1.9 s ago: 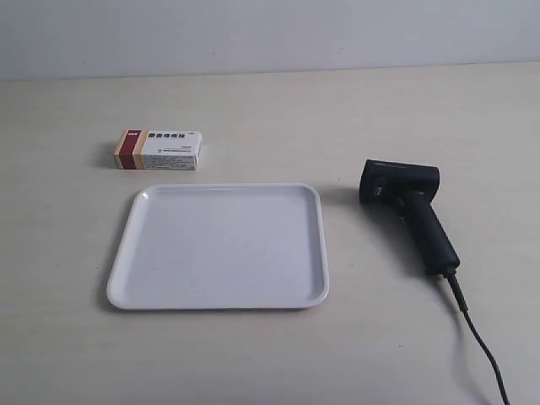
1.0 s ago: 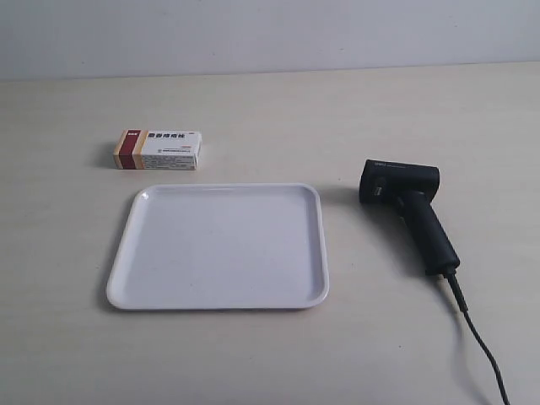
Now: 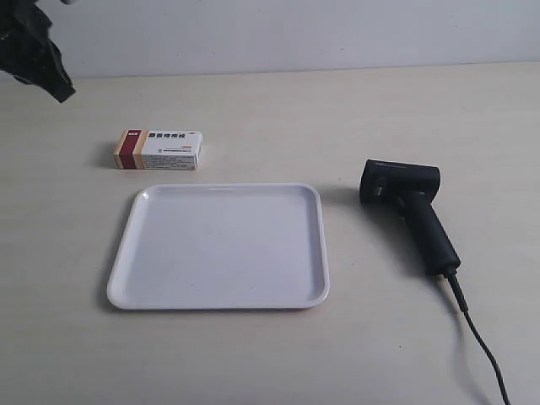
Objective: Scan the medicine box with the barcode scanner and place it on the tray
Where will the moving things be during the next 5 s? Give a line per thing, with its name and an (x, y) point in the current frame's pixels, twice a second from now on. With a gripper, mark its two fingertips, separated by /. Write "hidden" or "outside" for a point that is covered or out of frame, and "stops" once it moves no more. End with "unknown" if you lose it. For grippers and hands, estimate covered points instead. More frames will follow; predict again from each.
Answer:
white and red medicine box: (158, 149) (158, 149) (158, 149) (158, 149) (169, 104) (174, 124) (162, 173) (154, 182) (166, 198) (182, 215) (198, 225)
robot's left gripper: (66, 86)/(66, 87) (106, 77)/(134, 117) (148, 102)/(166, 148) (164, 129)/(173, 173) (165, 128)/(172, 154) (206, 81)/(216, 111) (156, 156)/(182, 193) (156, 160)/(181, 196) (160, 171)/(182, 208) (186, 189)/(187, 235) (210, 209)/(214, 253)
robot's right gripper: outside outside outside outside outside outside (388, 197)/(451, 194) (380, 214)/(438, 207) (403, 210)/(437, 205) (364, 225)/(396, 210) (397, 216)/(430, 209)

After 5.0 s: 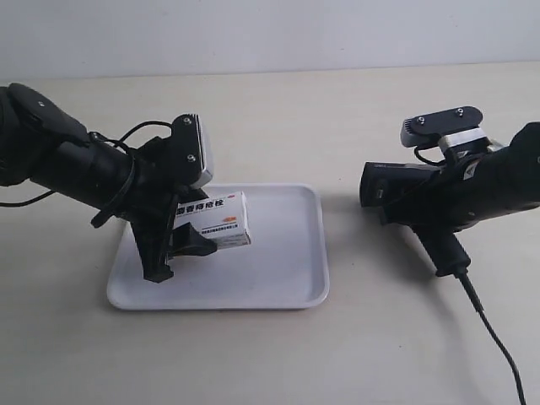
white and red medicine box: (198, 225) (200, 239) (201, 245) stops
robot's left gripper: (210, 209)/(214, 253) (211, 227)/(218, 268) (207, 183)/(231, 247) (126, 81)/(129, 84) (17, 185)/(20, 190) outside outside stops
robot's right gripper: (397, 216)/(430, 209) (384, 219)/(439, 211) (407, 132)/(476, 125) outside outside outside stops

